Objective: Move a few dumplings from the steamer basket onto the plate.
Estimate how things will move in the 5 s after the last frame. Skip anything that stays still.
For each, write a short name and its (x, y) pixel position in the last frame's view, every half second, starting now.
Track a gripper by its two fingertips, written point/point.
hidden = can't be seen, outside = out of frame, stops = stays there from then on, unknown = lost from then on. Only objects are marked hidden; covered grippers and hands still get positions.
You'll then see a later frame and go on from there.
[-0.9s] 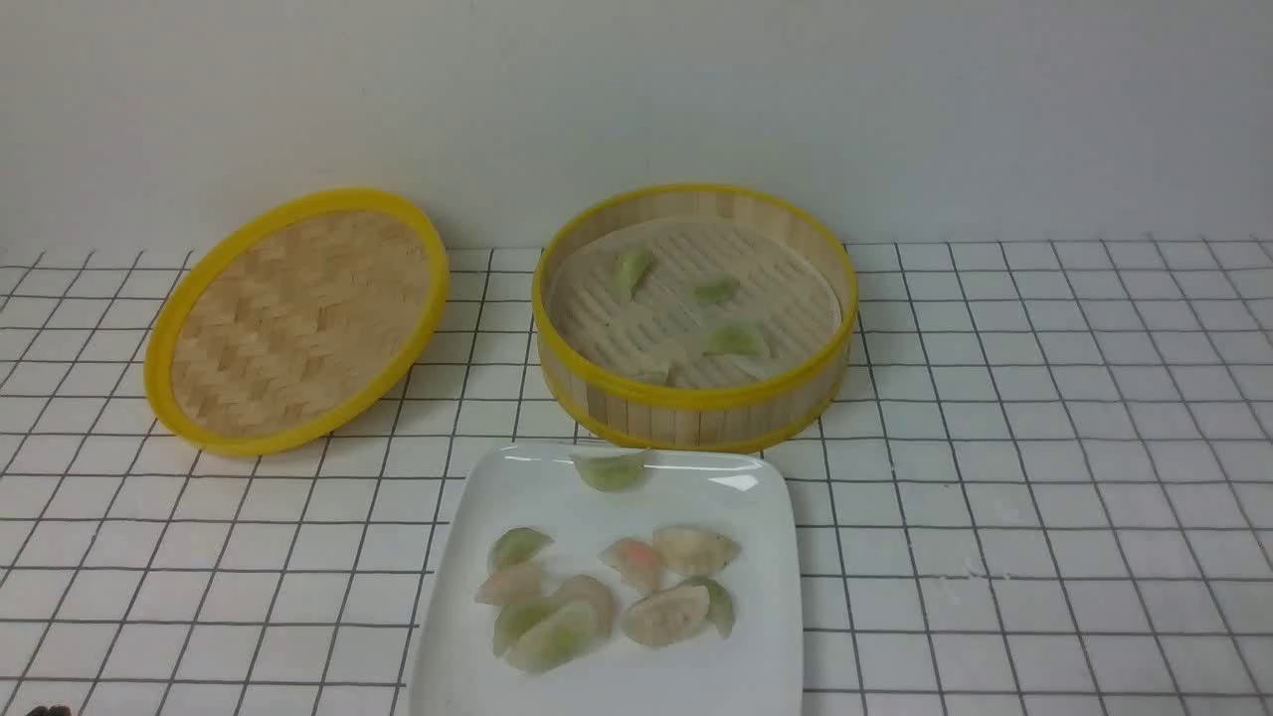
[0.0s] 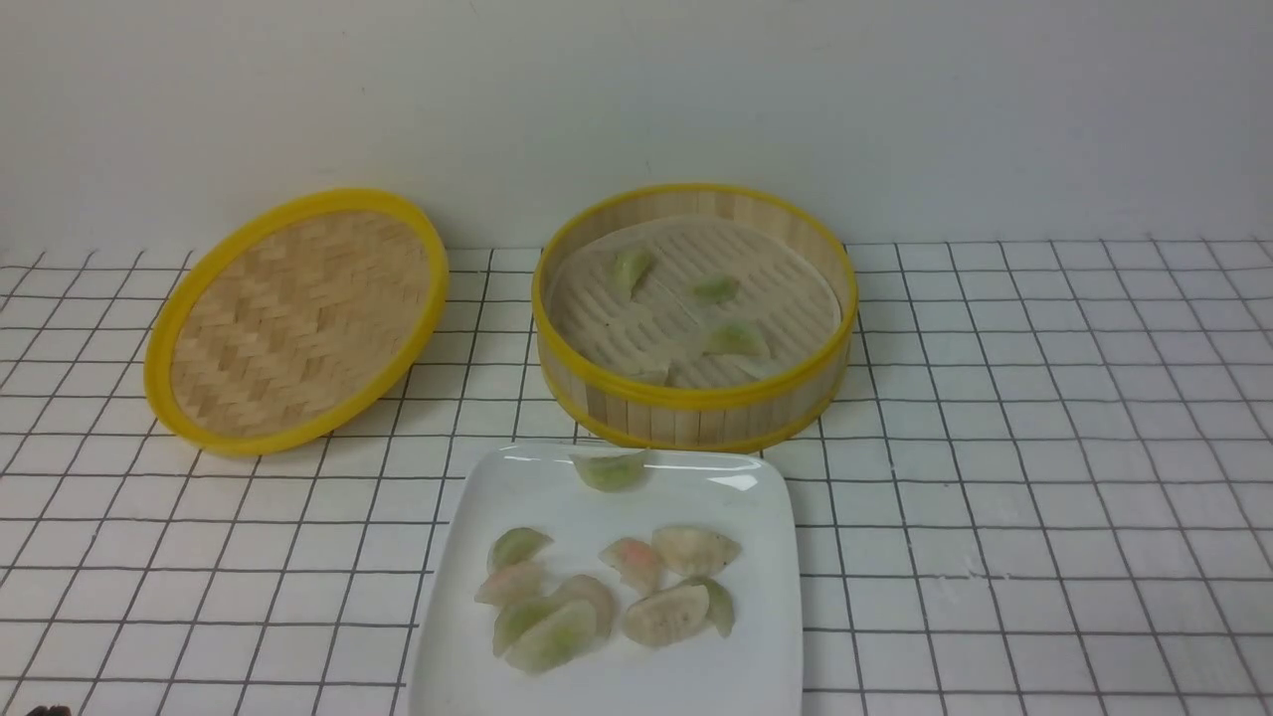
green dumpling: (736, 342) (736, 342) (736, 342) (736, 342) (736, 342) hidden hidden (648, 555) (650, 567) stops
robot's right gripper: outside outside outside (879, 238)/(881, 238) (719, 321)/(764, 296) (737, 337)/(749, 330) (715, 398)/(730, 391) (611, 385)/(681, 353) (618, 348)/(677, 339) (627, 348)/(684, 339) (627, 373)/(657, 372)

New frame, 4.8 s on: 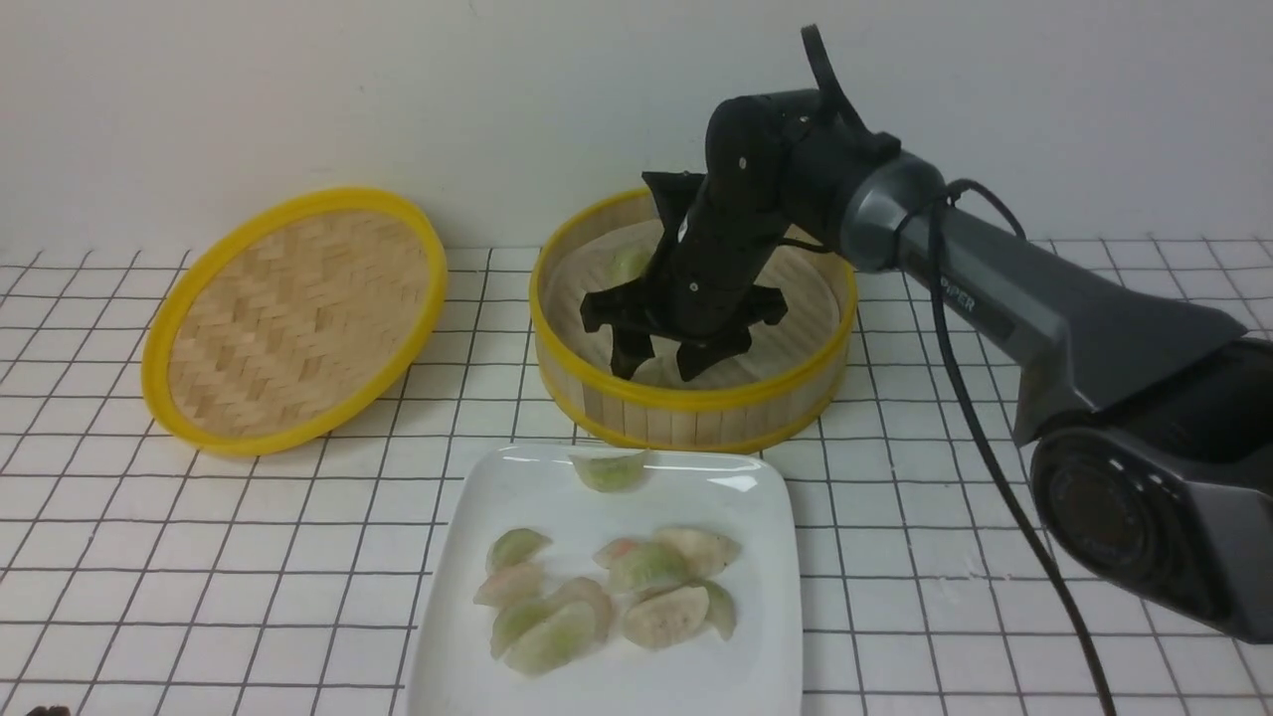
pale white dumpling: (650, 376) (662, 323) (674, 289) (692, 503) (726, 509) stops
robot's right gripper: (621, 374)/(677, 371) (663, 341)/(665, 341) (719, 286)/(722, 285) (677, 473)/(721, 459) (880, 339)/(882, 339) (1197, 500)/(1197, 500) (1260, 664)/(1260, 664) outside outside stops

